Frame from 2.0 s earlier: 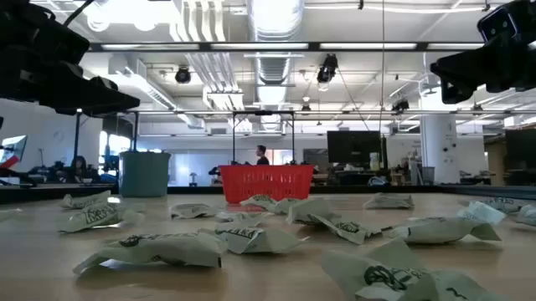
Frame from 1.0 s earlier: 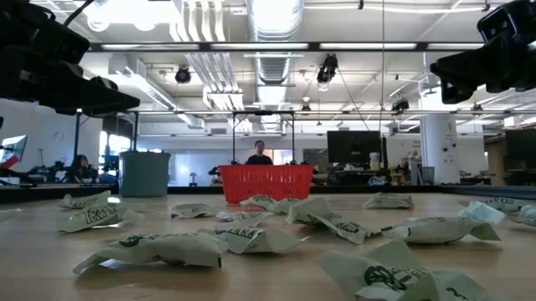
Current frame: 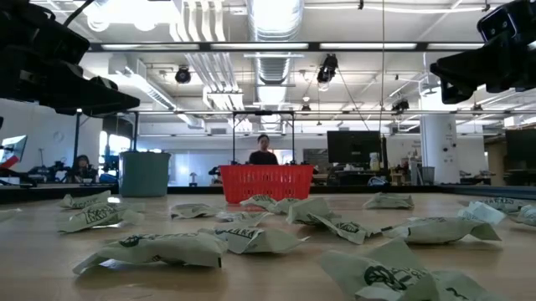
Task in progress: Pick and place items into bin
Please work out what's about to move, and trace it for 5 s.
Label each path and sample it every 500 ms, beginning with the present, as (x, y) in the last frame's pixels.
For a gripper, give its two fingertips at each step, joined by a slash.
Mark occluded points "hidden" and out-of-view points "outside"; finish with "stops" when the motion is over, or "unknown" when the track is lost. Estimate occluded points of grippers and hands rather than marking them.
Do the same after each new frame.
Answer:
robot's left gripper: (133, 116)/(122, 114) (133, 116)/(122, 114) (133, 116)/(122, 114) (137, 114)/(128, 113) (146, 70)/(141, 64) (146, 64)/(146, 60) (147, 62)/(145, 58) (151, 88)/(148, 85) (146, 121)/(138, 119) (116, 179)/(109, 183) (102, 193)/(93, 196)
robot's right gripper: (436, 66)/(432, 68) (436, 66)/(432, 68) (436, 65)/(432, 68) (436, 62)/(431, 65) (436, 66)/(432, 69) (436, 66)/(432, 69) (435, 66)/(431, 69) (434, 63)/(430, 65) (433, 70)/(429, 72) (432, 85)/(427, 87) (431, 86)/(427, 88)

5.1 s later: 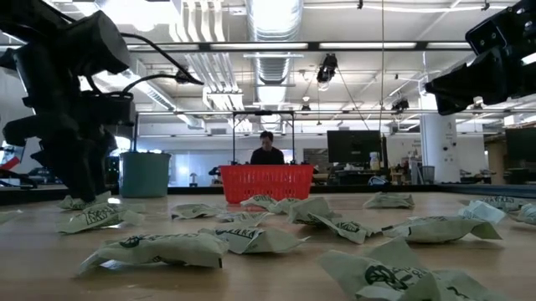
crumpled paper wrapper: (85, 201) (95, 196) (188, 135) (243, 140) hidden hidden hidden hidden hidden hidden hidden
crumpled paper wrapper: (394, 200) (394, 200) (394, 200) (394, 200) (394, 200) (394, 200) (396, 200) (396, 200) (381, 184) (322, 124) (296, 132)
robot's left gripper: (100, 196)/(91, 198) (92, 210)/(91, 210) (195, 136)/(195, 136) (249, 141)/(249, 141) (255, 142)/(255, 150) (227, 131)/(227, 139) (192, 135)/(188, 141) (182, 139)/(178, 144) (175, 138)/(169, 144) (147, 153)/(141, 157) (139, 153)/(131, 155)
robot's right gripper: (432, 86)/(427, 89) (432, 93)/(428, 95) (431, 97)/(427, 99) (428, 87)/(424, 90) (428, 96)/(424, 99) (424, 123)/(420, 125) (392, 169)/(387, 170) (389, 203)/(384, 201) (379, 192)/(379, 192) (309, 111)/(309, 111) (288, 140)/(288, 140)

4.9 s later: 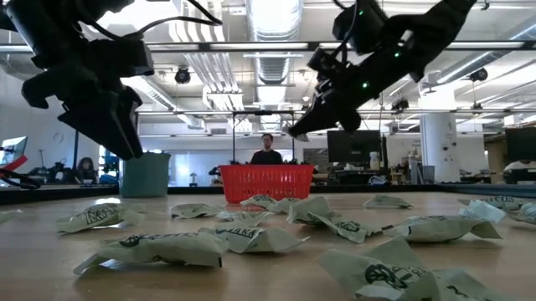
crumpled paper wrapper: (117, 210) (117, 210) (117, 210) (117, 205) (142, 186) (224, 122) hidden hidden hidden hidden hidden
robot's left gripper: (139, 153)/(131, 155) (135, 154)/(126, 155) (127, 183)/(116, 187) (119, 205)/(108, 209) (143, 185)/(143, 185) (224, 123)/(224, 123) (231, 138)/(231, 139) (234, 127)/(233, 138) (216, 121)/(213, 130) (191, 113)/(187, 121) (180, 94)/(173, 98)
robot's right gripper: (291, 134)/(291, 134) (281, 145)/(281, 142) (296, 119)/(294, 116) (301, 121)/(299, 119) (308, 129)/(305, 127) (312, 131)/(310, 130) (332, 136)/(329, 137) (359, 157)/(357, 157) (380, 191)/(377, 189) (379, 193)/(377, 191) (381, 201)/(380, 199)

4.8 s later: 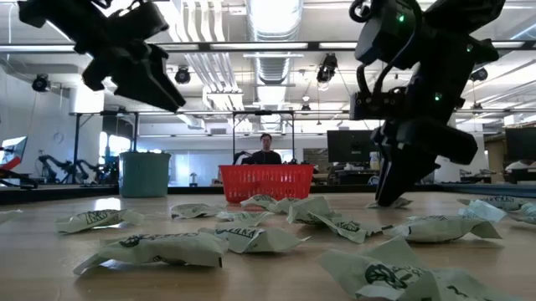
crumpled paper wrapper: (389, 202) (376, 184) (315, 130) (293, 139) hidden hidden hidden hidden hidden hidden hidden
crumpled paper wrapper: hidden hidden hidden hidden hidden hidden hidden hidden (46, 183) (181, 118) (222, 127)
robot's left gripper: (182, 101)/(176, 106) (175, 94)/(168, 97) (151, 115)/(143, 114) (144, 143)/(136, 143) (141, 145)/(132, 146) (60, 172)/(42, 168) outside outside (64, 181)/(63, 181) (194, 120)/(193, 121) (227, 130)/(227, 131)
robot's right gripper: (383, 205)/(381, 202) (366, 180)/(366, 180) (310, 126)/(310, 126) (287, 134)/(287, 134) (282, 142)/(282, 139) (291, 133)/(288, 130) (294, 133)/(289, 131) (295, 134)/(290, 132) (297, 137)/(293, 135) (306, 143)/(302, 143) (332, 153)/(328, 154)

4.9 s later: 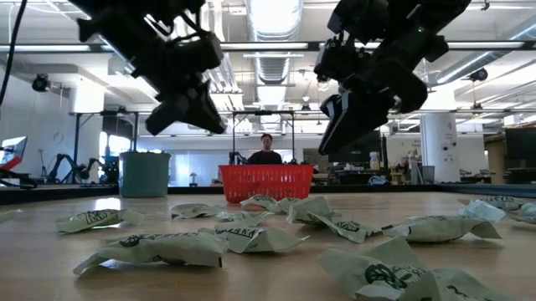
crumpled paper wrapper: (219, 125) (231, 134) (244, 145) (256, 162) hidden hidden hidden hidden hidden hidden hidden
crumpled paper wrapper: (496, 204) (496, 204) (496, 204) (496, 204) (496, 204) (484, 198) (434, 167) (331, 107) (288, 125) hidden hidden
robot's left gripper: (221, 129)/(221, 129) (240, 131)/(240, 132) (248, 147)/(247, 148) (259, 155)/(256, 162) (256, 136)/(251, 140) (246, 75)/(234, 74) (188, 24)/(155, 13) (170, 80)/(148, 69) (183, 122)/(164, 116) (186, 123)/(170, 115) (202, 164)/(187, 169)
robot's right gripper: (327, 153)/(322, 153) (381, 146)/(379, 147) (438, 156)/(438, 156) (453, 171)/(453, 170) (479, 189)/(482, 187) (495, 209)/(494, 206) (426, 167)/(426, 167) (319, 104)/(319, 104) (286, 127)/(286, 127) (281, 153)/(280, 152) (285, 138)/(282, 135)

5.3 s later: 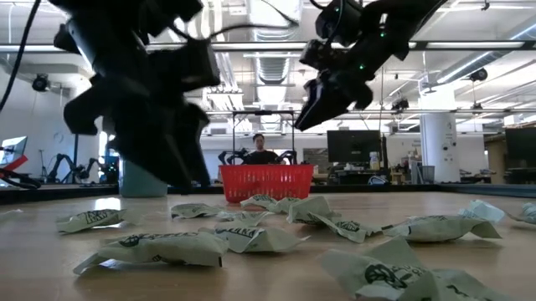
crumpled paper wrapper: (195, 211) (195, 208) (193, 192) (214, 176) (236, 159) (245, 154) hidden hidden hidden hidden hidden
crumpled paper wrapper: (533, 211) (533, 211) (533, 211) (533, 211) (533, 211) (533, 211) (533, 211) (533, 211) (533, 211) (533, 211) (519, 195)
robot's left gripper: (206, 186)/(192, 192) (196, 210)/(188, 214) (192, 199)/(191, 199) (224, 143)/(224, 143) (240, 146)/(240, 147) (241, 156)/(240, 161) (237, 148)/(234, 160) (218, 127)/(215, 136) (206, 123)/(203, 131) stops
robot's right gripper: (301, 129)/(297, 128) (345, 99)/(339, 101) (411, 135)/(407, 138) (422, 167)/(421, 172) (399, 171)/(398, 177) (381, 171)/(380, 175) (435, 169)/(433, 172) (518, 178)/(513, 180) outside outside (531, 201)/(530, 201)

